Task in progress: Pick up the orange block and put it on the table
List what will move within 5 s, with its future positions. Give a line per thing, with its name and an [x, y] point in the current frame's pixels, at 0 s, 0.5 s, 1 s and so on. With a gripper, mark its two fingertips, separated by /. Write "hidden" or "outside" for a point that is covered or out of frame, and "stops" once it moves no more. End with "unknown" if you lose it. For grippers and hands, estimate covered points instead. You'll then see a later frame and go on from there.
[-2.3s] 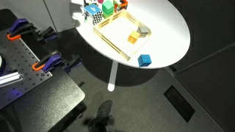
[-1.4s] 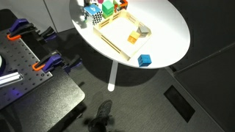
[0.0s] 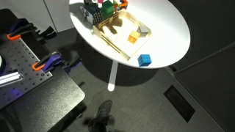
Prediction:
orange block: [134, 37] [134, 37] [134, 37] [134, 37] [134, 37] [134, 37] [134, 37] [134, 37] [134, 37] [134, 37] [138, 32]
gripper: outside outside outside [131, 10]/outside [133, 21]/[123, 11] [134, 31]/[126, 21] [137, 36]/[128, 28] [140, 39]/[130, 31] [139, 40]/[130, 33] [138, 40]/[132, 35] [142, 35]/[136, 30]

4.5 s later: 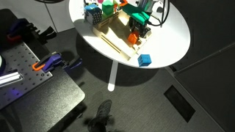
orange block: [134, 37] [137, 32] [142, 31] [146, 38] [151, 43] [148, 46] [146, 49] stops
gripper: [137, 40]/[131, 35] [141, 35]/[135, 31] [147, 35]/[140, 29] [151, 42]/[145, 36] [155, 47]/[149, 41] [155, 49]/[150, 43] [156, 50]/[149, 41] [154, 45]/[146, 35] [148, 35]/[140, 25] [138, 27]/[129, 18] [127, 22]/[117, 12]

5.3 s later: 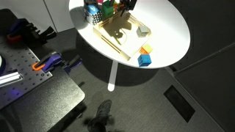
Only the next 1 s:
gripper: [122, 17]/[111, 7] [118, 8]/outside outside

